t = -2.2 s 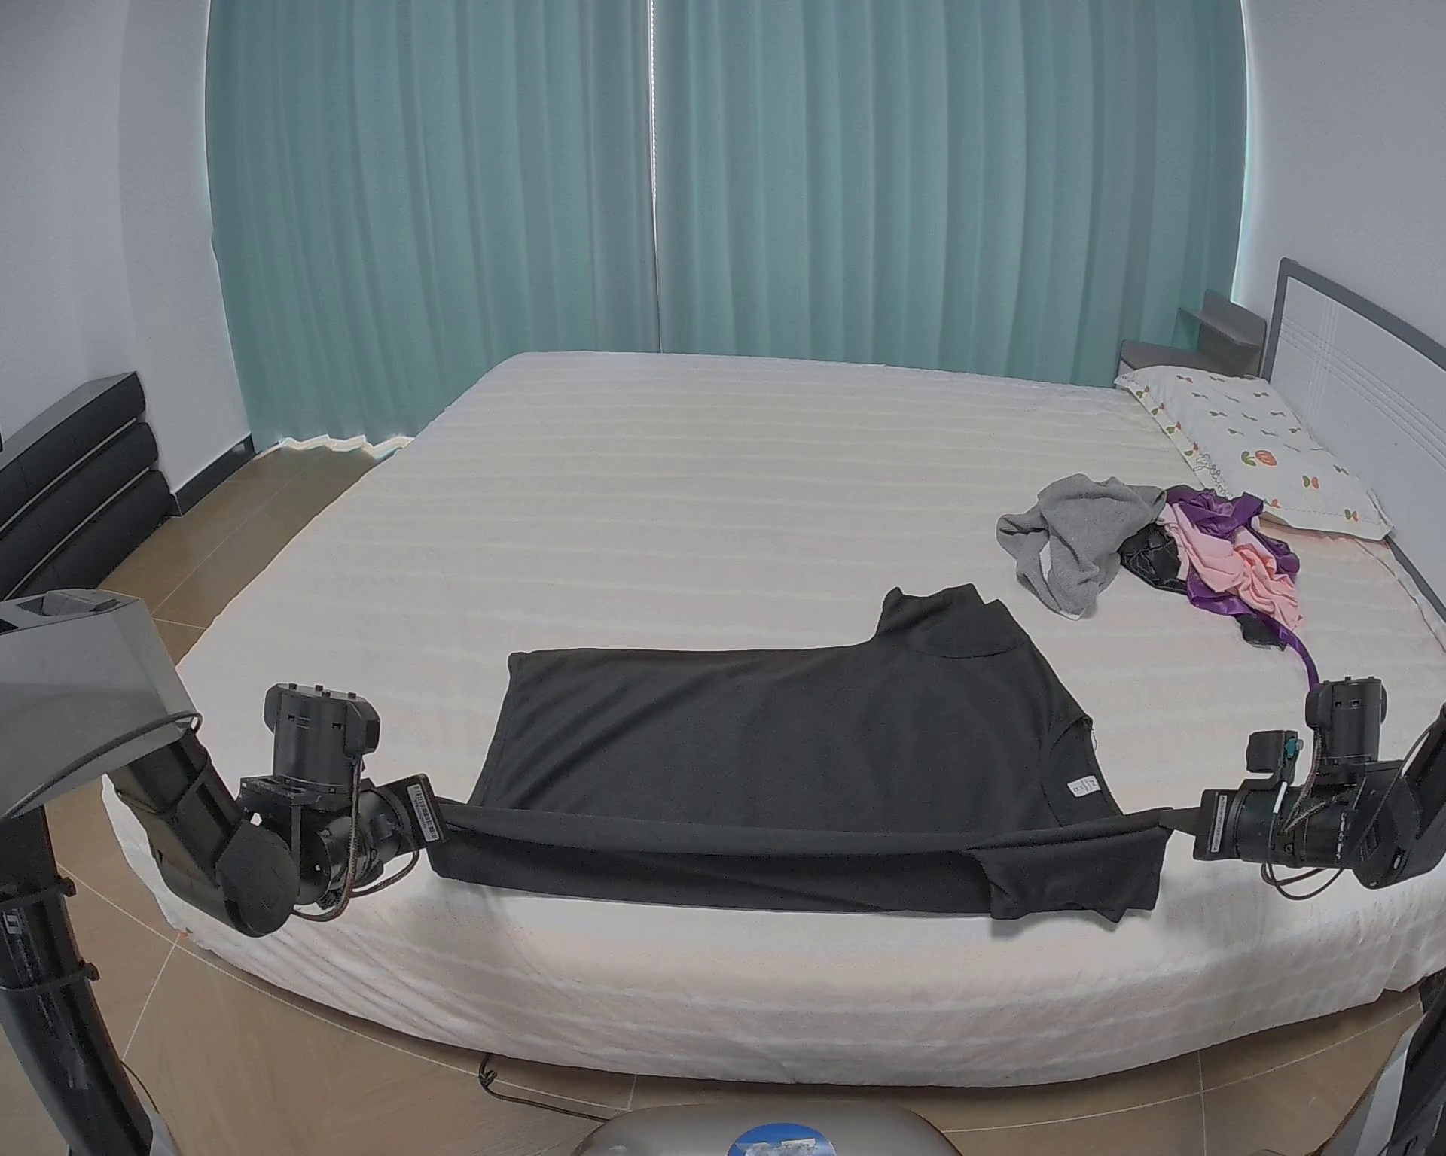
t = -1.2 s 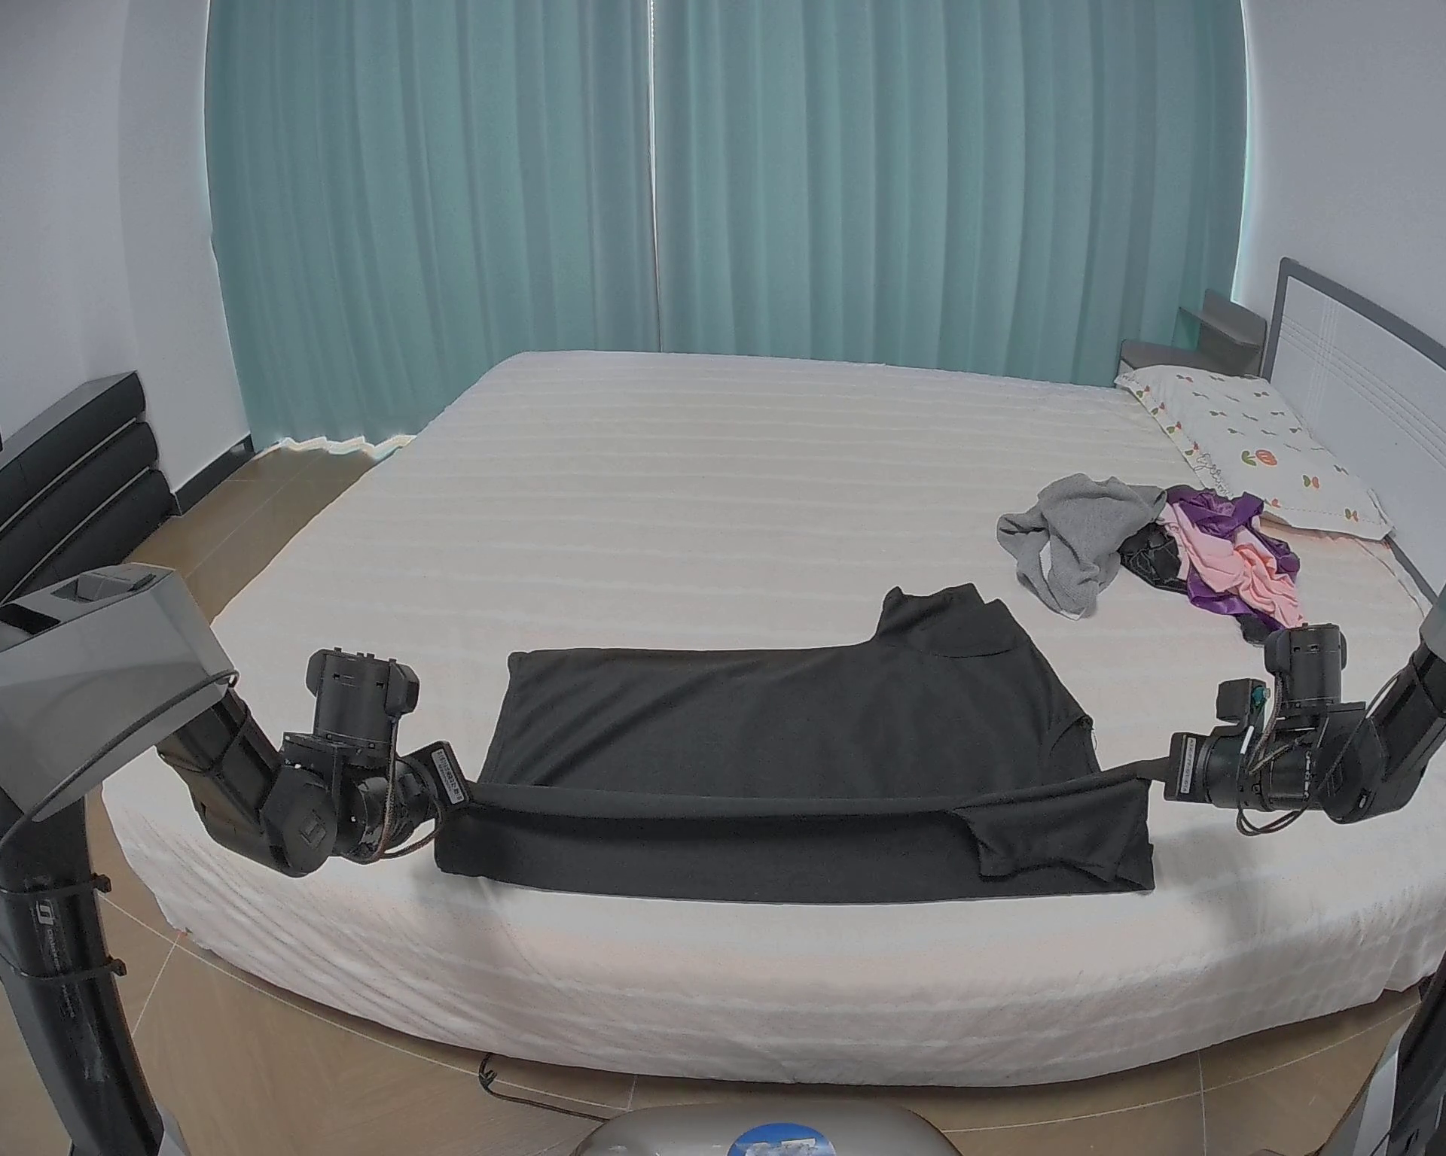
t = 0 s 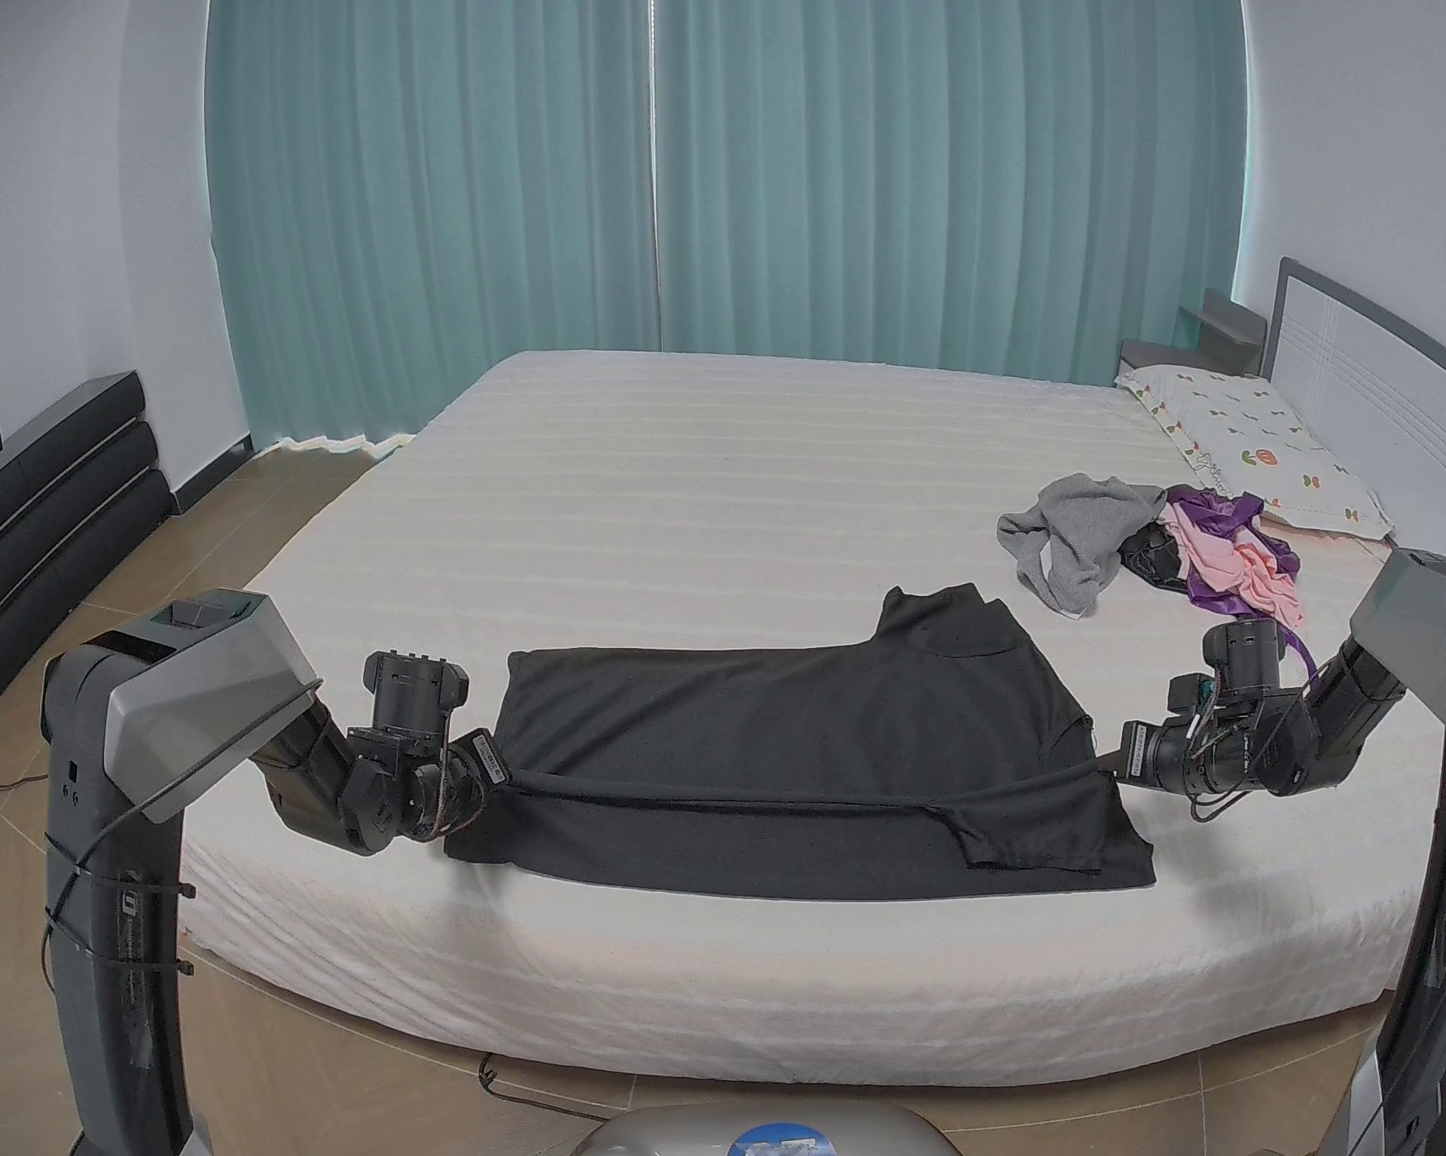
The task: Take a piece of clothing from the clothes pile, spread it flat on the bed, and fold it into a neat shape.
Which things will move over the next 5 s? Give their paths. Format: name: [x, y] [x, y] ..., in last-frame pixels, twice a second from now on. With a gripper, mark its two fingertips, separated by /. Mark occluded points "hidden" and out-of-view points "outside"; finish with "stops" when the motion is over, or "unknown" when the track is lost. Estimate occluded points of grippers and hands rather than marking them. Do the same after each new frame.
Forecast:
black T-shirt: [809, 763] [809, 763] [809, 765] [813, 824] [813, 849] [795, 851] stops
robot's left gripper: [469, 773]/[474, 771] [436, 793]/[511, 743] [414, 818]/[482, 752] [404, 835]/[469, 764] [410, 857]/[478, 787] [429, 881]/[502, 816] [437, 840]/[502, 773] [433, 818]/[485, 742] [436, 808]/[498, 758] [449, 829]/[515, 801] [461, 829]/[501, 812]
robot's right gripper: [1103, 765]/[1107, 766] [1065, 748]/[1129, 776] [1106, 741]/[1159, 804] [1108, 764]/[1160, 828] [1108, 772]/[1161, 834] [1107, 784]/[1160, 845] [1103, 791]/[1157, 851] [1102, 795]/[1156, 853] [1099, 808]/[1155, 862] stops

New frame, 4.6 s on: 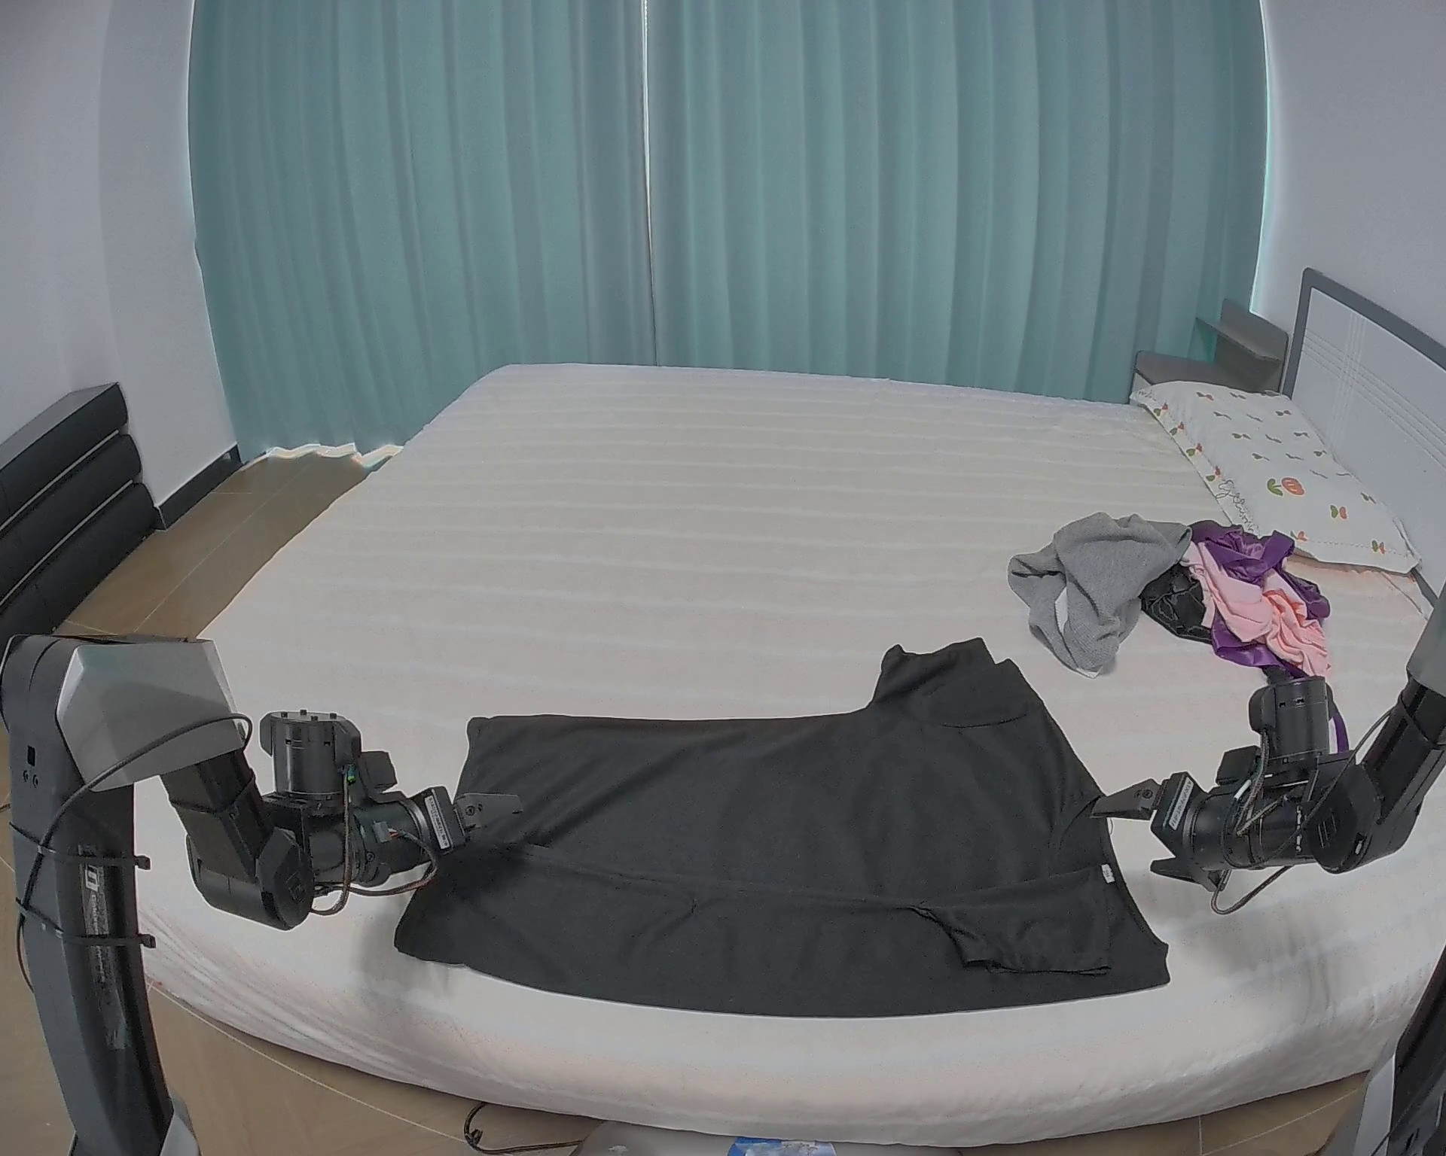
robot's left gripper: [449, 832]/[515, 804] [471, 825]/[485, 819] [457, 825]/[462, 823] [454, 821]/[459, 819] [456, 822]/[461, 820] [455, 823]/[461, 820] [453, 825]/[458, 822] [434, 829]/[439, 826] [412, 854]/[417, 851] [395, 883]/[400, 880] [385, 909]/[390, 905]
robot's right gripper: [1096, 812]/[1153, 866] [1097, 812]/[1153, 866] [1097, 813]/[1155, 862] [1072, 841]/[1128, 869] [1054, 847]/[1107, 872] [1052, 858]/[1093, 873] [1086, 862]/[1089, 863] [1130, 847]/[1133, 849] [1163, 847]/[1165, 849] [1176, 871]/[1179, 872] [1184, 895]/[1186, 896]

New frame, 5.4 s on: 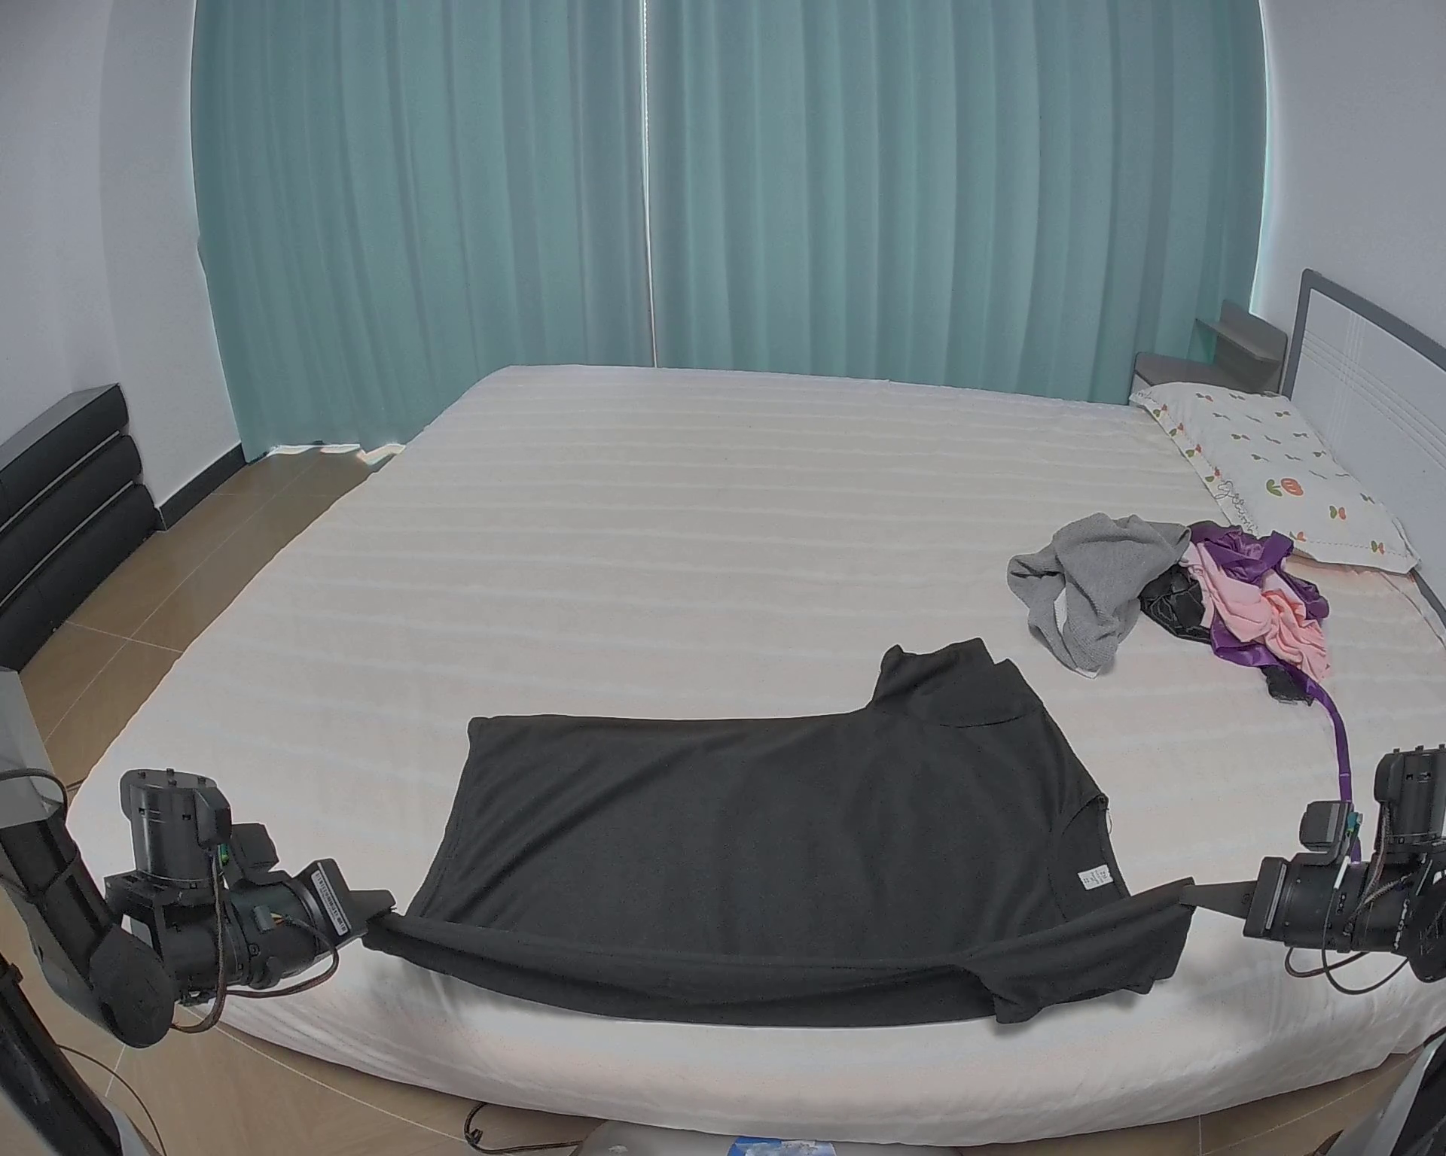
robot's left gripper: [384, 904]/[389, 901] [401, 868]/[407, 865] [425, 847]/[430, 844] [449, 858]/[454, 854] [425, 878]/[483, 842] [387, 861]/[449, 803] [383, 854]/[441, 792] [390, 813]/[448, 752] [426, 733]/[488, 677] [453, 740]/[514, 691] [459, 746]/[514, 702]
robot's right gripper: [1185, 895]/[1187, 896] [1160, 857]/[1162, 858] [1132, 840]/[1135, 842] [1109, 846]/[1112, 847] [1084, 845]/[1121, 858] [1083, 822]/[1136, 853] stops

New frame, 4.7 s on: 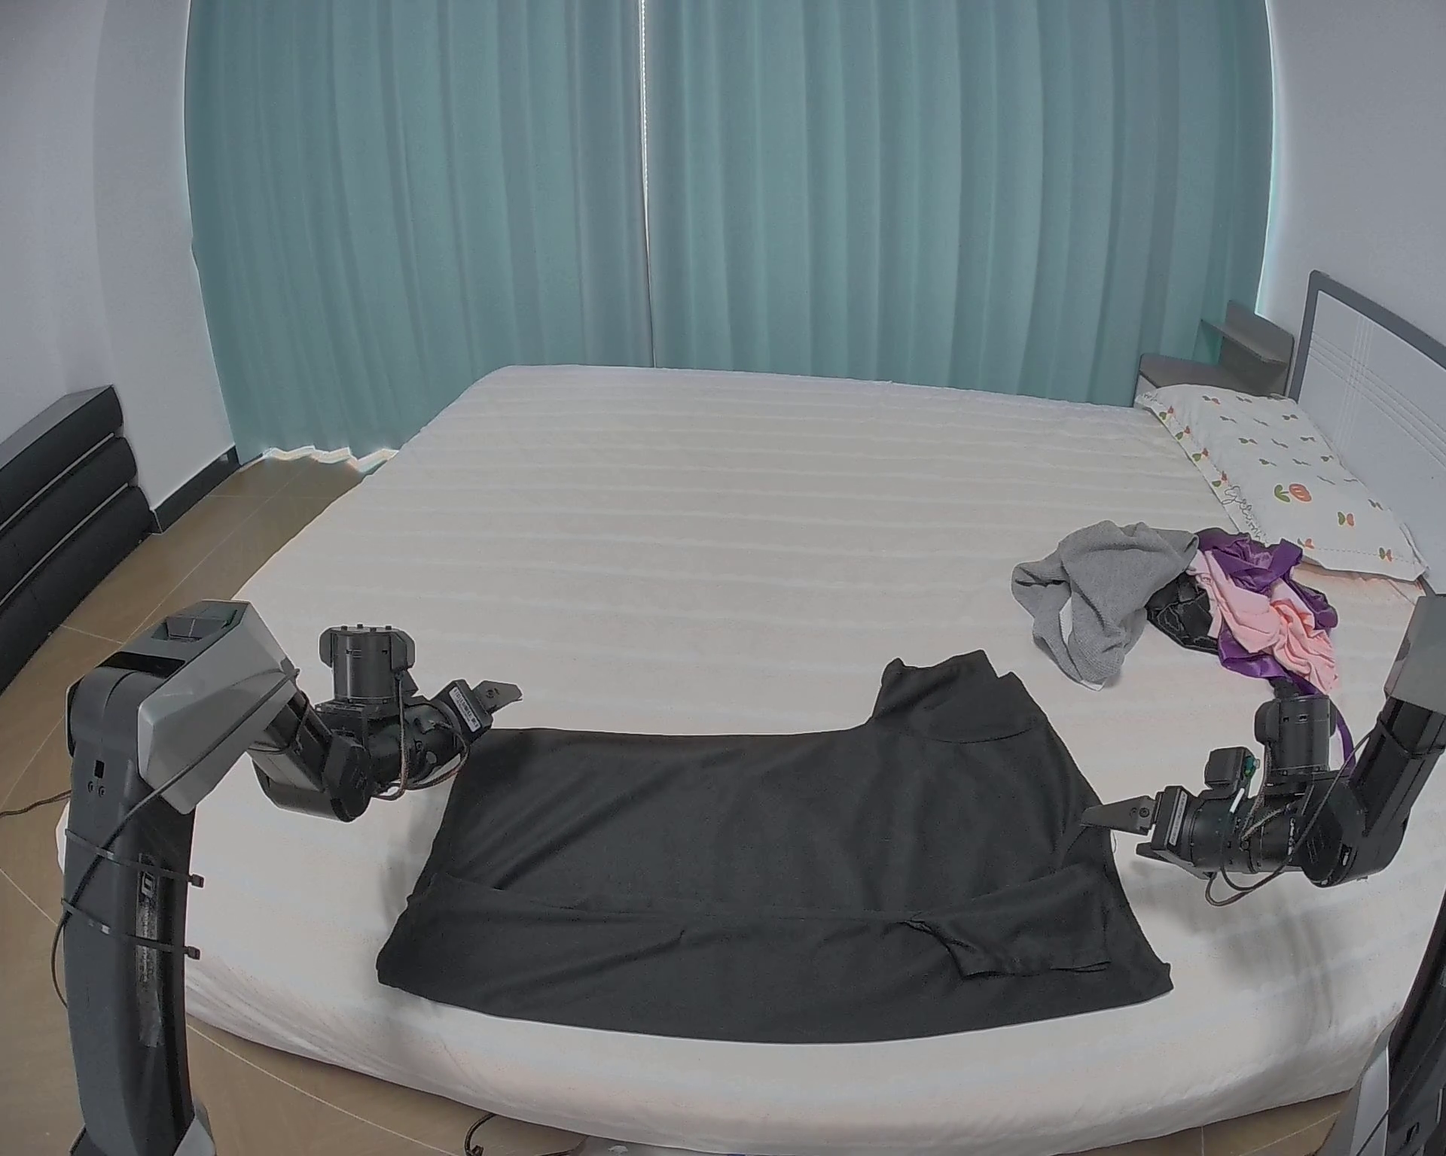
robot's left gripper: [457, 745]/[517, 696] [477, 731]/[490, 721] [464, 713]/[467, 709] [459, 714]/[462, 711] [458, 722]/[461, 718] [460, 724]/[463, 720] [459, 720]/[462, 717] [442, 706]/[445, 702] [433, 693]/[436, 689] [431, 688]/[434, 684] [425, 707]/[428, 704]
robot's right gripper: [1087, 819]/[1140, 850] [1086, 820]/[1139, 850] [1077, 787]/[1136, 816] [1037, 727]/[1098, 756] [1000, 698]/[1063, 724] [1016, 708]/[1039, 718] [1038, 714]/[1042, 715] [1064, 700]/[1067, 702] [1077, 676]/[1080, 679] [1083, 672]/[1086, 674] [1084, 694]/[1087, 696]

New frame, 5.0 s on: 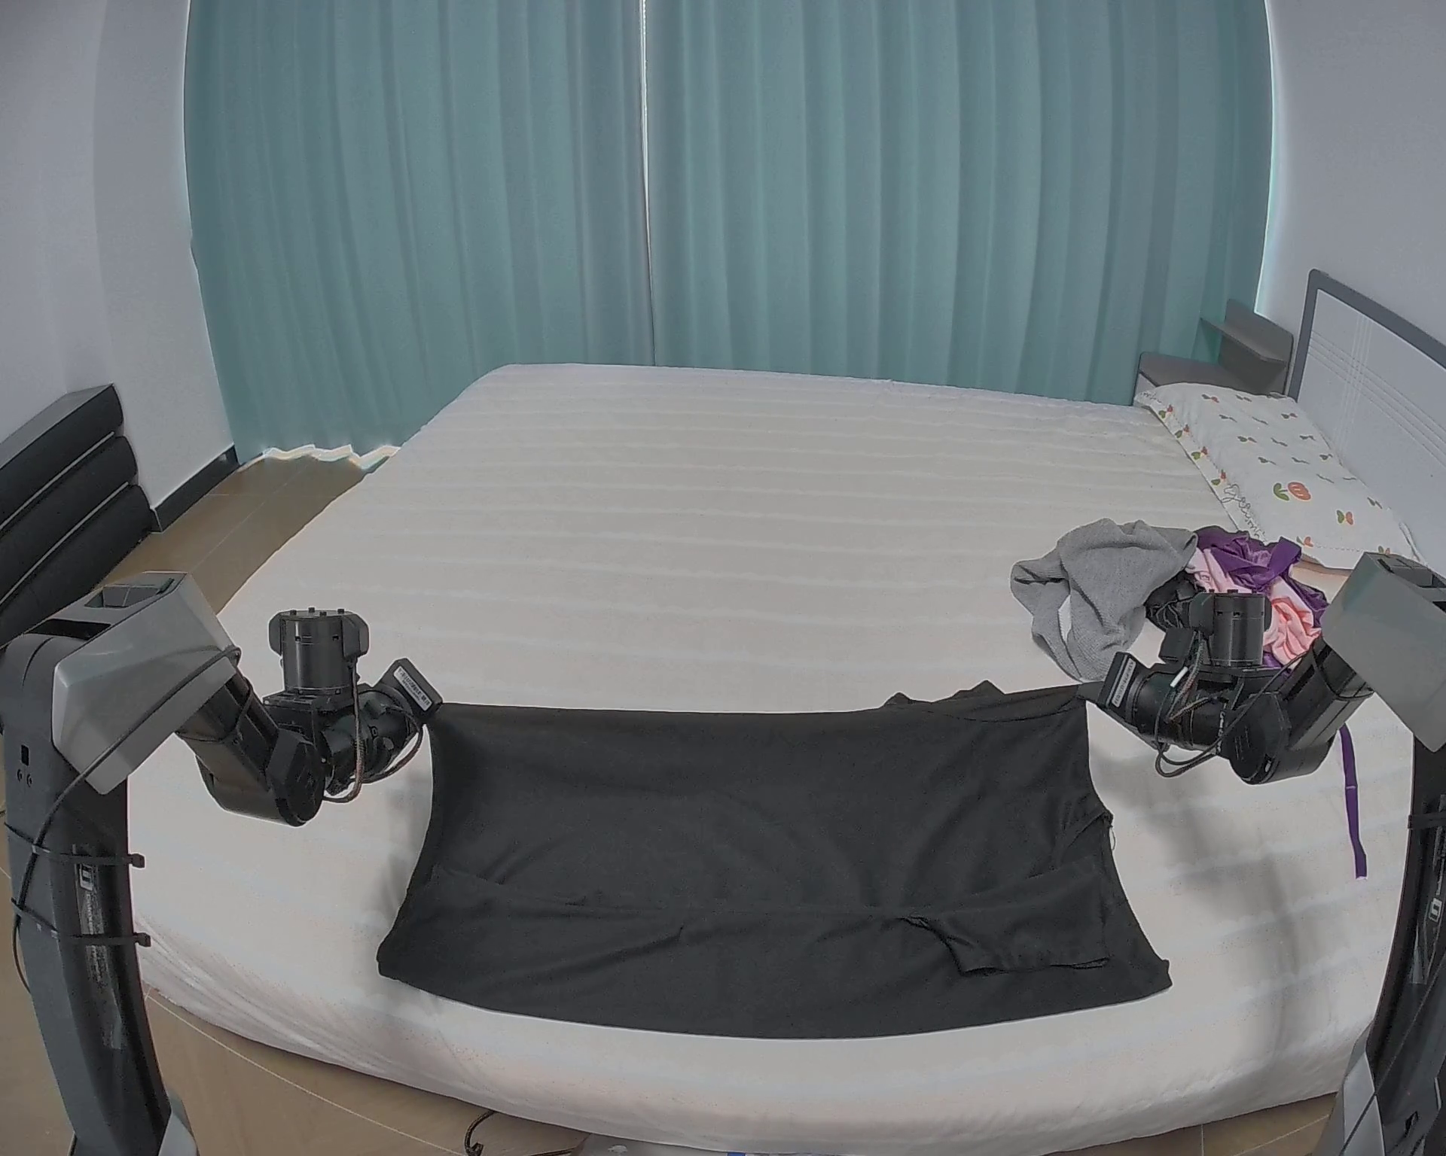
black T-shirt: [775, 860] [773, 873] [774, 892] [779, 907] stops
robot's left gripper: [425, 707]/[428, 704] [416, 733]/[419, 730] [411, 762]/[415, 759] [406, 812]/[409, 809] [404, 844]/[408, 841] [392, 866]/[421, 841] [371, 841]/[433, 782] [403, 802]/[459, 750] [430, 800]/[440, 792] [413, 819]/[479, 773] [439, 817]/[454, 808]
robot's right gripper: [1084, 694]/[1087, 696] [1096, 712]/[1099, 714] [1107, 753]/[1110, 755] [1116, 825]/[1120, 827] [1113, 867]/[1117, 869] [1092, 858]/[1133, 873] [1094, 797]/[1150, 834] [1095, 771]/[1143, 820] stops

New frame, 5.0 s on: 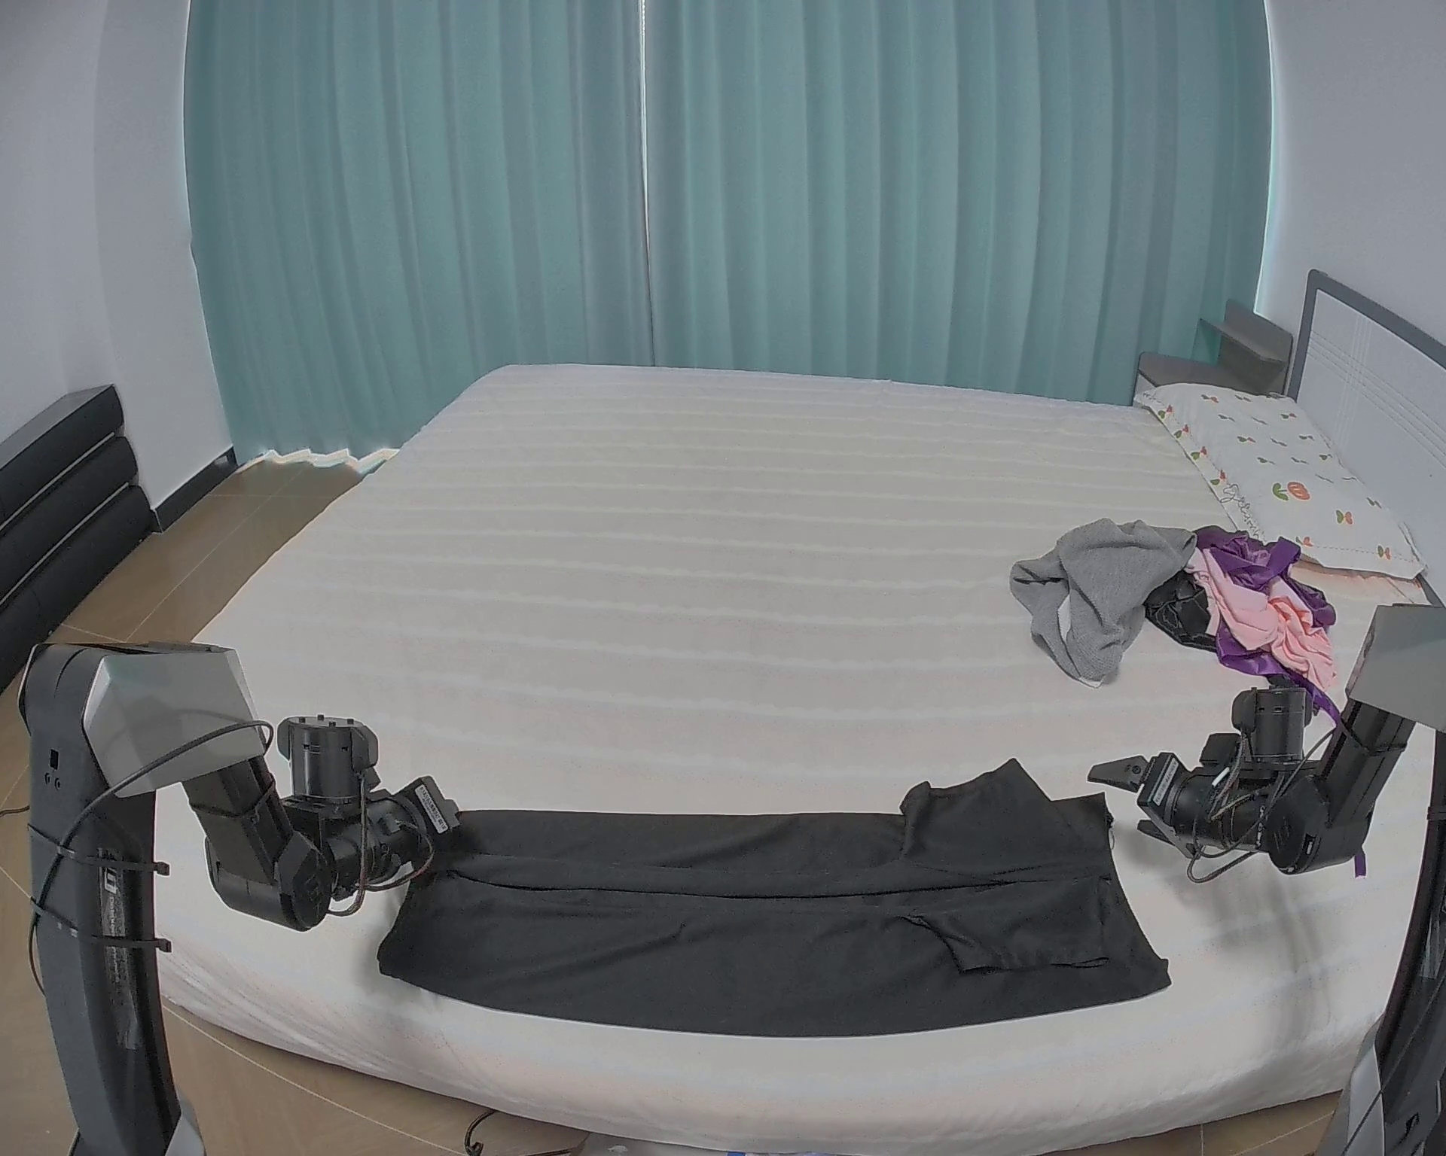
black T-shirt: [780, 912] [780, 910] [780, 908] [780, 905] [781, 893] stops
robot's left gripper: [439, 817]/[454, 808] [432, 798]/[436, 795] [430, 788]/[433, 785] [429, 789]/[433, 786] [431, 774]/[434, 771] [436, 758]/[439, 754] [412, 790]/[468, 737] [393, 807]/[444, 744] stops
robot's right gripper: [1094, 776]/[1142, 825] [1091, 777]/[1139, 827] [1081, 768]/[1127, 820] [1084, 788]/[1103, 805] [1107, 783]/[1109, 786] [1117, 771]/[1119, 773] [1092, 745]/[1138, 795] [1035, 755]/[1087, 787] [1013, 783]/[1070, 806] [1026, 803]/[1050, 811] [1059, 811]/[1062, 812]

